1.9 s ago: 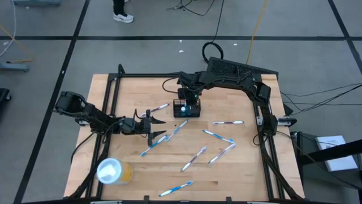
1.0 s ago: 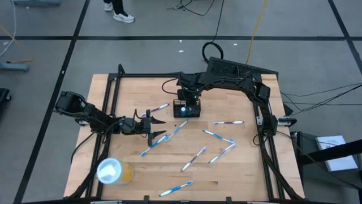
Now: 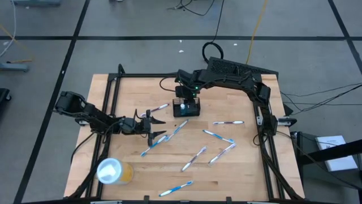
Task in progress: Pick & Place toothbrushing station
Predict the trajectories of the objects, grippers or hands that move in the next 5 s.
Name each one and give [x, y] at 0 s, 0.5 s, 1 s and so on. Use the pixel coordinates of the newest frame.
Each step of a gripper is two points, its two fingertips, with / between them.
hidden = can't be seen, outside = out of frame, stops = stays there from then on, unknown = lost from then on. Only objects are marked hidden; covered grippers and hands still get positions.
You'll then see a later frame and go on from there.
purple and white toothbrush: [228, 122] [228, 122] [228, 122] [228, 122] [228, 122] [229, 123] [229, 125] [226, 125] [218, 116] [210, 108] [202, 102]
robot's right gripper: [184, 104]/[184, 97] [186, 101]/[186, 94] [212, 120]/[213, 114] [219, 125]/[220, 119] [216, 125]/[217, 119] [216, 126]/[217, 120] [215, 123]/[215, 121] [213, 121]/[213, 120] [211, 109]/[211, 109] [205, 101]/[205, 101] [200, 94]/[200, 94]

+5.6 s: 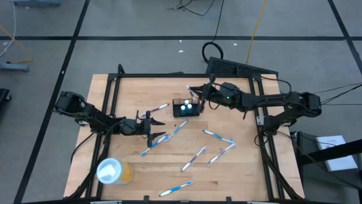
robot's right gripper: [189, 87]/[189, 87] [192, 90]/[192, 90] [197, 91]/[197, 91] [195, 92]/[195, 92] [195, 92]/[195, 92] [195, 93]/[195, 93] [195, 93]/[195, 93] [195, 93]/[197, 91] [209, 121]/[210, 116] [228, 143]/[229, 138] [226, 156]/[226, 151]

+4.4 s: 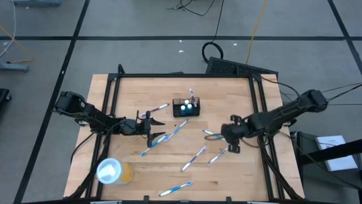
purple and white toothbrush: [222, 154] [222, 154] [221, 153] [210, 147] [200, 143] [199, 143] [199, 143] [199, 143] [199, 143] [199, 144] [191, 138]
purple and white toothbrush: [194, 159] [194, 159] [194, 159] [188, 158] [181, 156] [180, 155] [180, 155] [180, 155] [180, 155] [180, 155] [177, 156]
robot's left gripper: [165, 124]/[166, 132] [165, 125]/[166, 133] [165, 126]/[166, 134] [165, 125]/[166, 134] [166, 126]/[167, 134] [181, 137]/[181, 145] [191, 139]/[191, 147] [189, 142]/[189, 150] [191, 143]/[191, 149] [189, 143]/[190, 144] [185, 139]/[185, 139]
robot's right gripper: [227, 140]/[227, 135] [225, 156]/[224, 151] [228, 149]/[228, 145] [207, 148]/[207, 143] [199, 145]/[199, 140] [216, 141]/[217, 137] [222, 145]/[223, 140] stops

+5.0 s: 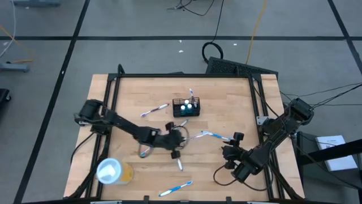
purple and white toothbrush: [191, 138] [177, 136] [175, 137] [175, 137] [175, 137] [176, 135] [180, 125] [188, 112] [192, 101] stops
robot's left gripper: [185, 139]/[185, 139] [176, 138]/[176, 138] [174, 138]/[175, 139] [175, 137]/[175, 138] [175, 137]/[175, 138] [174, 136]/[175, 137] [171, 133]/[172, 137] [161, 134]/[161, 139] stops
robot's right gripper: [222, 145]/[223, 140] [211, 140]/[214, 136] [201, 138]/[200, 133] [182, 136]/[182, 129] [183, 139]/[182, 134] [183, 131]/[183, 130] [184, 126]/[184, 125] [188, 112]/[188, 111] [191, 96]/[191, 96] [193, 91]/[193, 91] [192, 93]/[192, 93]

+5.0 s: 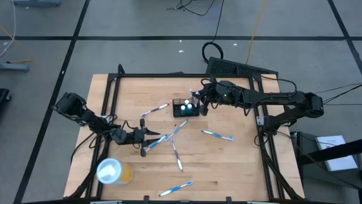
robot's left gripper: [161, 134]/[161, 139] [161, 134]/[161, 139] [161, 134]/[161, 139] [161, 134]/[161, 139] [161, 134]/[161, 139] [161, 134]/[161, 139] [161, 134]/[161, 139] [162, 135]/[162, 139] [162, 123]/[163, 127] [146, 114]/[148, 118] [141, 112]/[143, 115]
robot's right gripper: [192, 93]/[192, 93] [194, 93]/[194, 92] [189, 95]/[190, 95] [189, 95]/[189, 94] [188, 96]/[189, 94] [186, 97]/[188, 91] [186, 94]/[188, 87] [194, 124]/[196, 115] [200, 133]/[201, 125] [203, 137]/[204, 128] [203, 137]/[203, 128]

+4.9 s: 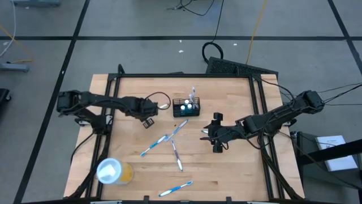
purple and white toothbrush: [155, 110] [155, 110] [156, 111] [157, 119] [158, 126] [170, 139] [184, 146] [188, 145] [186, 145] [183, 147] [183, 151]
robot's left gripper: [141, 112]/[144, 115] [143, 113]/[145, 116] [143, 115]/[144, 117] [141, 119]/[141, 120] [146, 131]/[146, 131] [158, 140]/[158, 140] [173, 145]/[173, 146] [176, 139]/[175, 142] [176, 141]/[176, 145] [170, 135]/[171, 140] [163, 133]/[165, 137]
robot's right gripper: [203, 137]/[203, 128] [203, 137]/[204, 129] [204, 136]/[204, 128] [204, 137]/[204, 129] [205, 143]/[205, 135] [205, 143]/[205, 135] [210, 142]/[210, 134] [212, 143]/[213, 135] [211, 140]/[212, 136] [205, 141]/[205, 141] [197, 162]/[197, 162]

